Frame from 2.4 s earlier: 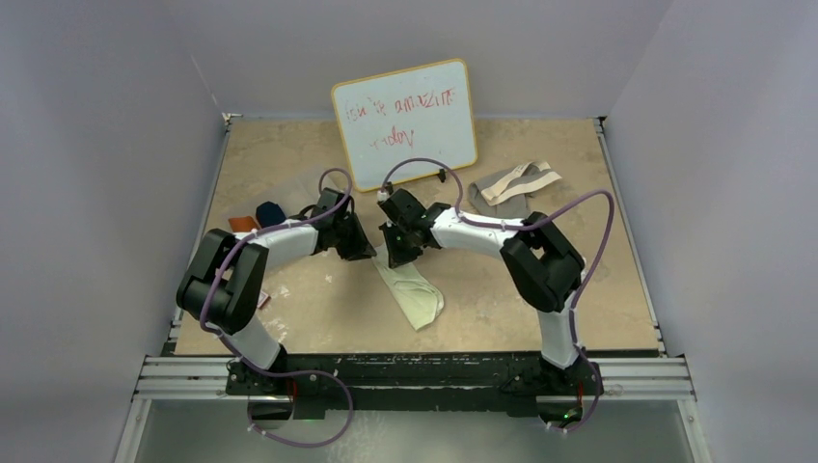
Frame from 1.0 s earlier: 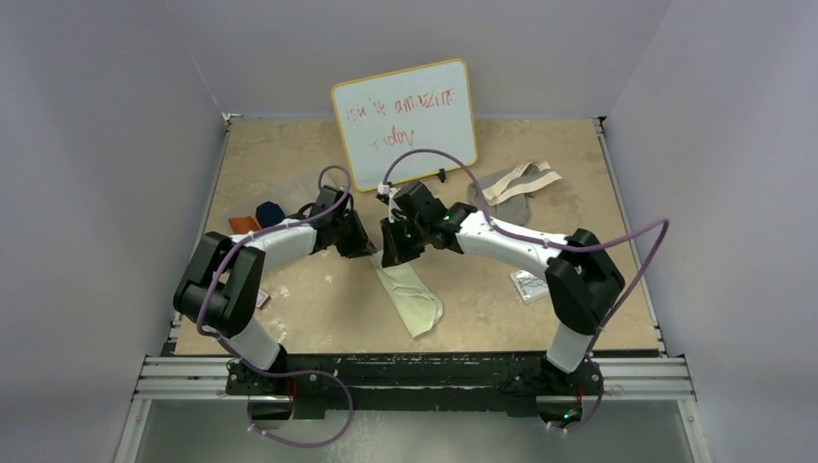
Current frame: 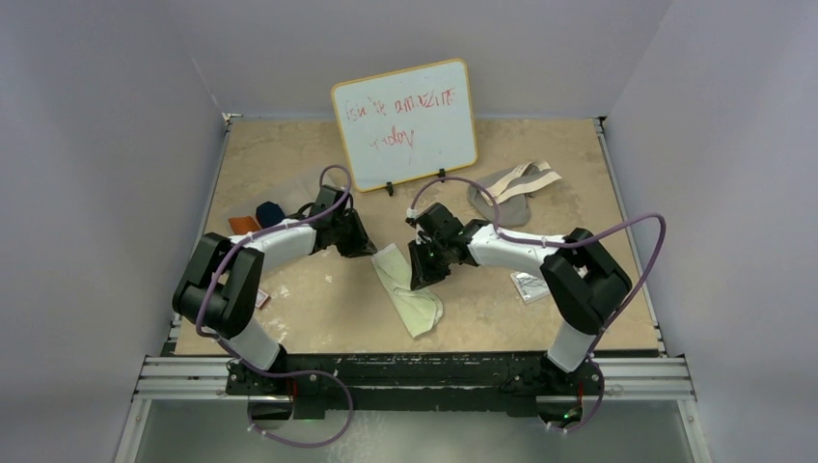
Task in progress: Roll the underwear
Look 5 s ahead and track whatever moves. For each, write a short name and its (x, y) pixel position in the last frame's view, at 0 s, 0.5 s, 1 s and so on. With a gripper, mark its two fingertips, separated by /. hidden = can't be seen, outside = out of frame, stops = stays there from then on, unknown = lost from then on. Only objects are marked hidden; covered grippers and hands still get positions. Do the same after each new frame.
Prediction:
pale yellow underwear: (409, 292) (409, 292) (409, 292) (413, 283) (419, 269) (423, 265) stops
robot's left gripper: (373, 251)/(376, 249) (373, 251)/(376, 249) (361, 246)/(378, 238) (330, 234)/(357, 219) (348, 227)/(376, 222) (398, 215)/(420, 219) (415, 258)/(431, 264) (416, 291)/(432, 297) (390, 294)/(410, 295) stops
robot's right gripper: (412, 288)/(414, 287) (408, 295)/(410, 295) (388, 294)/(397, 291) (383, 324)/(396, 319) (428, 283)/(449, 285) (437, 270)/(460, 279) (440, 251)/(462, 262) (426, 236)/(448, 241) (439, 276)/(457, 281) (439, 294)/(451, 299) (441, 300)/(443, 301)

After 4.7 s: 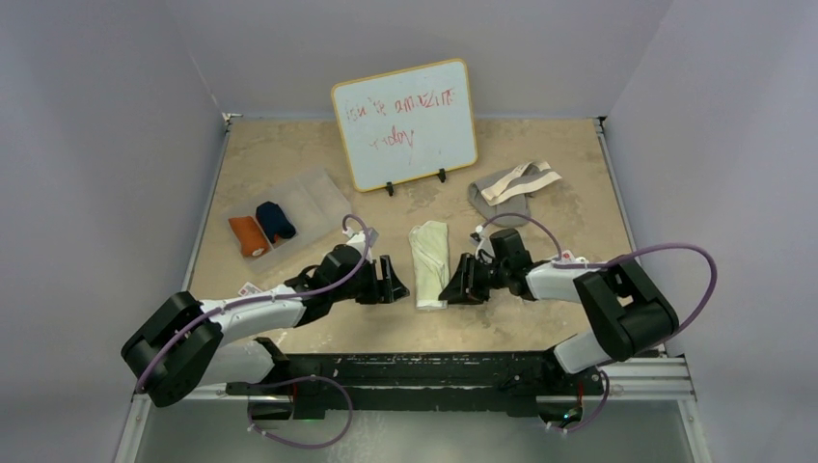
pale yellow underwear: (429, 265) (429, 265) (429, 265) (429, 265) (424, 268) (418, 271) (411, 272) (405, 272) stops
robot's left gripper: (388, 292)/(408, 291) (390, 294)/(410, 293) (408, 290)/(422, 287) (411, 293)/(421, 291) (413, 299)/(418, 298) (408, 301)/(410, 301) (387, 308)/(389, 308) (382, 306)/(383, 305) stops
robot's right gripper: (440, 298)/(447, 301) (441, 301)/(441, 301) (437, 302)/(437, 302) (437, 302)/(437, 302) (437, 301)/(438, 302) (441, 293)/(448, 294) (420, 296)/(424, 283) (412, 329)/(407, 309) (406, 317)/(402, 306) (403, 315)/(400, 308) (398, 312)/(398, 312)

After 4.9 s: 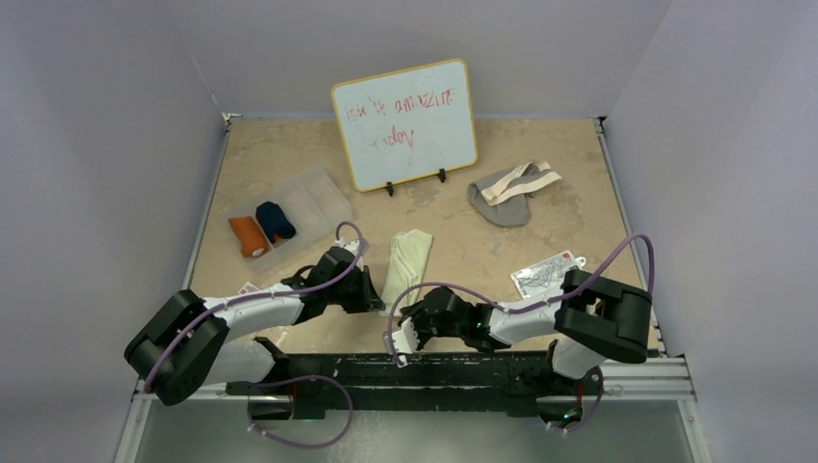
pale yellow underwear: (405, 272) (398, 281) (394, 288) (401, 284) (405, 280) (406, 280) (408, 279) (411, 279) (415, 280) (413, 279) (402, 278)
robot's left gripper: (382, 306)/(384, 305) (356, 300)/(373, 295) (352, 304)/(369, 298) (362, 304)/(379, 299) (370, 313)/(385, 311) (372, 311)/(384, 311) (379, 302)/(389, 304) (387, 299)/(393, 299) (393, 299)/(395, 300) (392, 299)/(394, 300) (382, 297)/(384, 297)
robot's right gripper: (400, 313)/(399, 312) (384, 323)/(384, 323) (392, 319)/(392, 319) (401, 315)/(402, 315) (405, 310)/(405, 310) (405, 309)/(405, 310) (405, 309)/(405, 310) (405, 308)/(407, 311) (409, 310)/(413, 314) (408, 307)/(416, 308) (411, 296)/(429, 290)

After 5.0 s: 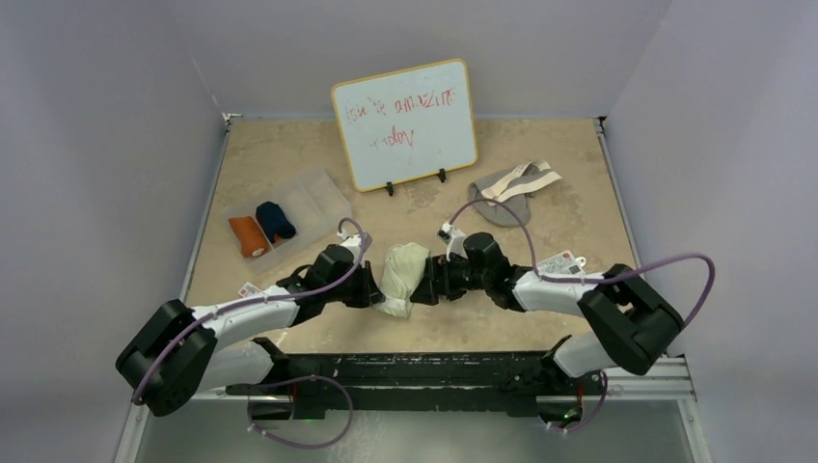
pale yellow underwear: (403, 278) (390, 288) (389, 288) (389, 288) (389, 288) (389, 289) (392, 290) (401, 285) (410, 280) (414, 280) (422, 280)
robot's left gripper: (382, 297)/(384, 297) (370, 310)/(372, 310) (369, 312)/(371, 312) (370, 312)/(372, 312) (370, 312)/(372, 312) (361, 312)/(373, 310) (359, 301)/(374, 298) (361, 302)/(376, 300) (369, 302)/(383, 302) (378, 299)/(391, 300) (393, 288)/(402, 288)
robot's right gripper: (411, 297)/(429, 291) (406, 278)/(420, 258) (388, 332)/(386, 311) (384, 332)/(381, 321) (386, 323)/(385, 319) (388, 319)/(388, 319) (389, 321)/(389, 321) (393, 312)/(393, 312) (405, 304)/(405, 304) (410, 302)/(410, 302) (411, 299)/(412, 299)

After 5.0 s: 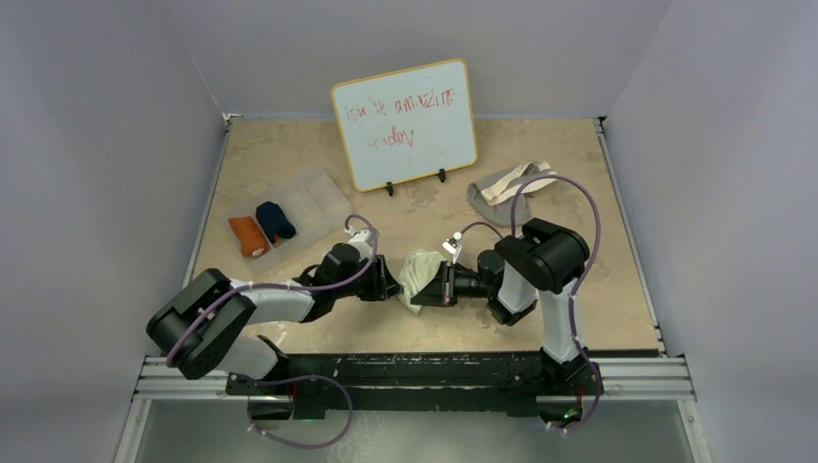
pale yellow underwear: (422, 280) (422, 279) (403, 282) (391, 286) (387, 288) (387, 288) (384, 289) (381, 294) stops
robot's left gripper: (393, 288)/(402, 288) (403, 287)/(405, 287) (385, 291)/(387, 291) (367, 305)/(369, 304) (365, 306)/(367, 305) (365, 306)/(367, 305) (362, 307)/(367, 305) (353, 302)/(371, 298) (362, 311)/(377, 306) (365, 310)/(374, 306) (369, 307)/(371, 306)
robot's right gripper: (411, 299)/(412, 299) (416, 300)/(418, 300) (416, 284)/(424, 280) (389, 315)/(395, 297) (381, 314)/(386, 297) (371, 317)/(376, 300) (377, 315)/(378, 314) (383, 318)/(383, 317) stops

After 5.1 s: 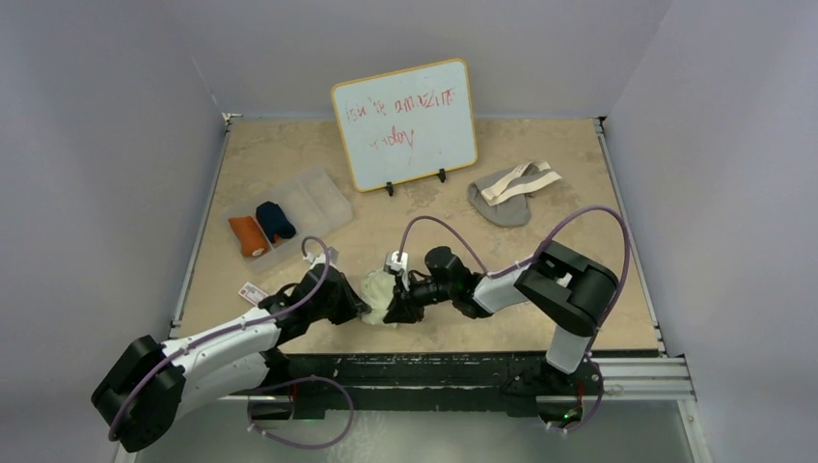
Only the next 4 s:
robot's left gripper: (367, 307)/(368, 307) (352, 312)/(364, 306) (361, 319)/(376, 313) (373, 317)/(384, 316) (373, 315)/(376, 315) (374, 312)/(377, 311) (374, 312)/(377, 311) (373, 312)/(377, 311) (354, 310)/(370, 303)
robot's right gripper: (383, 318)/(384, 316) (386, 321)/(387, 319) (384, 318)/(384, 317) (386, 323)/(386, 322) (387, 320)/(388, 317) (395, 296)/(402, 279) (390, 327)/(388, 304) (389, 317)/(389, 314) (383, 312)/(383, 311)

